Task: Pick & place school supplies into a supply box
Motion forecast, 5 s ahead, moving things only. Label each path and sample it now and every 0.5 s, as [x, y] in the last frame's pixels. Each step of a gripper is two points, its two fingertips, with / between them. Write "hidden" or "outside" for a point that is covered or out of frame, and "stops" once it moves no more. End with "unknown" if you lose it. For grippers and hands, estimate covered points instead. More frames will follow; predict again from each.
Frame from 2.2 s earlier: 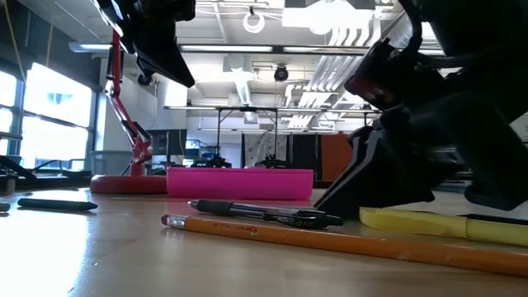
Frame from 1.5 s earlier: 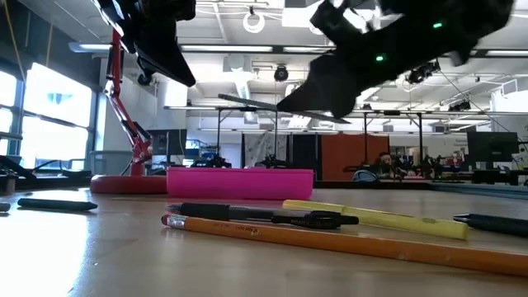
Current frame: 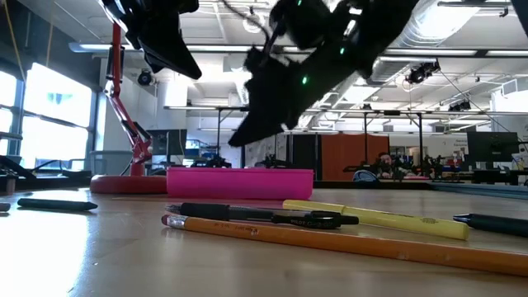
black gel pen: [262, 214] [257, 214] [252, 213] [248, 203] [247, 164] [246, 159] hidden hidden hidden hidden hidden
robot's left gripper: [201, 76]/[201, 75] [201, 76]/[201, 74] [202, 75]/[202, 73] [202, 75]/[202, 73] [200, 69]/[200, 67] [195, 67]/[195, 65] [103, 111]/[101, 108] [50, 75]/[43, 71] [47, 93]/[41, 90] [66, 121]/[61, 119] [81, 119]/[64, 113]
robot's right gripper: [230, 143]/[234, 143] [235, 137]/[240, 139] [196, 192]/[206, 192] [201, 240]/[207, 235] [204, 127]/[206, 126] [222, 164]/[224, 163] [220, 159]/[223, 158] [215, 119]/[218, 118] [218, 108]/[221, 106] stops

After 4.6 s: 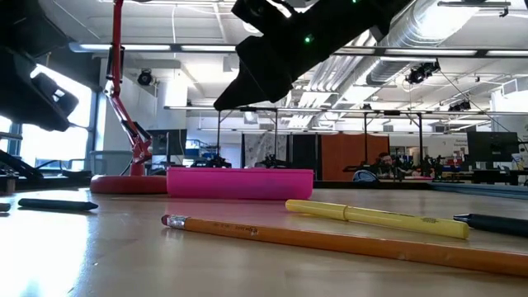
dark green crayon: [57, 205] [57, 205] [57, 205] [57, 205] [54, 205] [96, 191] [206, 148] hidden hidden hidden hidden
robot's left gripper: [65, 126]/[61, 124] [88, 121]/[66, 114] [112, 169]/[83, 167] [100, 206]/[66, 209] [98, 229]/[86, 232] [140, 191]/[137, 192] [238, 146]/[237, 146] [251, 157]/[251, 157] [255, 170]/[255, 171] [290, 116]/[292, 114] [292, 113]/[294, 111]
robot's right gripper: [217, 106]/[220, 105] [216, 105]/[220, 104] [216, 105]/[219, 104] [216, 105]/[219, 104] [215, 105]/[219, 104] [215, 105]/[219, 104] [254, 75]/[258, 73] [306, 101]/[307, 101] [398, 156]/[396, 157] outside outside

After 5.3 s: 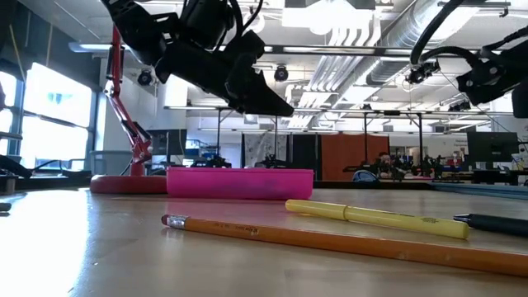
yellow-green crayon: hidden hidden hidden [370, 155] [279, 140] hidden hidden hidden hidden hidden hidden
grey pencil: [4, 207] [4, 207] [4, 207] [4, 207] [4, 207] [4, 207] [4, 207] [14, 206] [38, 205] [114, 200] [135, 199]
robot's left gripper: [293, 113]/[294, 111] [294, 110]/[296, 109] [303, 88]/[304, 85] outside outside [32, 71]/[15, 50] outside outside [63, 205]/[62, 205] [181, 205]/[180, 205] [207, 226]/[205, 228]
robot's right gripper: outside outside outside [354, 154]/[354, 153] [254, 139]/[254, 139] [258, 179]/[259, 178] [254, 171]/[259, 170] [246, 146]/[251, 147] [233, 133]/[239, 135] [219, 76]/[224, 83] [228, 45]/[233, 52]

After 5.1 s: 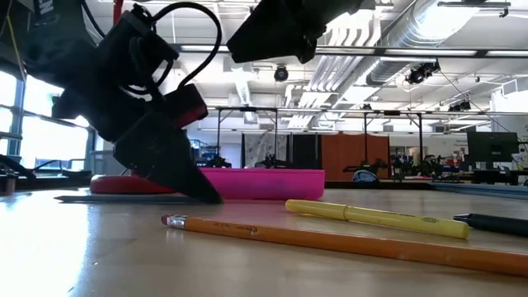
grey pencil: [137, 199] [137, 199] [137, 199] [119, 200] [103, 202] [105, 201] [128, 183] [189, 125] [217, 142] [244, 159] [250, 163]
robot's left gripper: [206, 230]/[205, 232] [195, 240]/[192, 242] [198, 235]/[197, 236] [172, 246]/[171, 248] [169, 238]/[168, 242] [188, 233]/[189, 236] [223, 185]/[223, 186] [268, 135]/[268, 135] [299, 163]/[300, 163] [320, 169]/[323, 169] [320, 169]/[323, 170]
robot's right gripper: [229, 47]/[234, 54] [234, 54]/[238, 61] [237, 60]/[241, 66] [235, 58]/[239, 63] [228, 47]/[232, 52] [222, 35]/[226, 40] [222, 34]/[226, 40] [236, 8]/[239, 16] [333, 12]/[334, 19] [337, 17]/[338, 23] [337, 17]/[338, 23]

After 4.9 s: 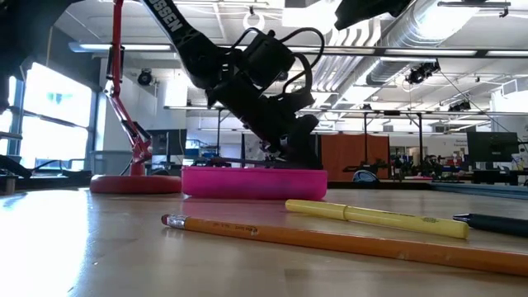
yellow highlighter: [376, 218] [376, 218] [376, 218] [376, 218] [373, 215] [352, 191] [314, 139] [281, 134] hidden hidden hidden
orange pencil: [351, 243] [351, 243] [351, 243] [351, 243] [351, 243] [329, 248] [276, 260] [285, 260] stops
robot's left gripper: [319, 169]/[322, 170] [318, 159]/[326, 160] [277, 54]/[279, 48] [226, 27]/[227, 16] [225, 35]/[225, 25] [223, 37]/[223, 26] [223, 34]/[223, 23] [223, 32]/[223, 19] stops
robot's right gripper: [337, 17]/[338, 23] [337, 17]/[338, 24] [337, 39]/[338, 46] [336, 143]/[339, 146] [334, 211]/[342, 205] [330, 262]/[336, 256] [289, 145]/[290, 145] [262, 143]/[263, 142] [248, 156]/[249, 155] [274, 109]/[255, 116] [328, 189]/[286, 180]

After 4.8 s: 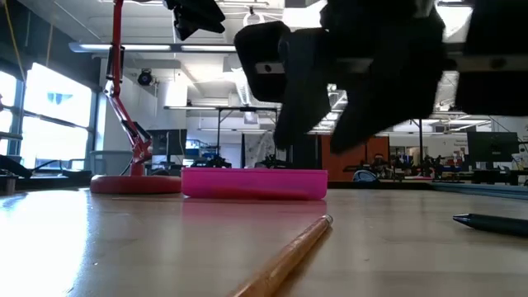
orange pencil: [285, 260] [277, 260] [243, 259] [242, 153] [279, 160] hidden hidden hidden hidden hidden hidden
robot's left gripper: [224, 31]/[224, 19] [226, 30]/[225, 17] [225, 30]/[225, 18] [225, 30]/[225, 18] [224, 31]/[224, 20] [223, 33]/[223, 21] [183, 47]/[184, 34] [51, 47]/[51, 31] outside outside outside
robot's right gripper: [321, 144]/[283, 139] [315, 280]/[271, 266] outside [251, 123]/[251, 123] [265, 167]/[265, 167] [263, 175]/[264, 172] [265, 114]/[263, 112] [301, 87]/[298, 84] [301, 86]/[299, 84] [299, 94]/[297, 92] [301, 96]/[299, 94]

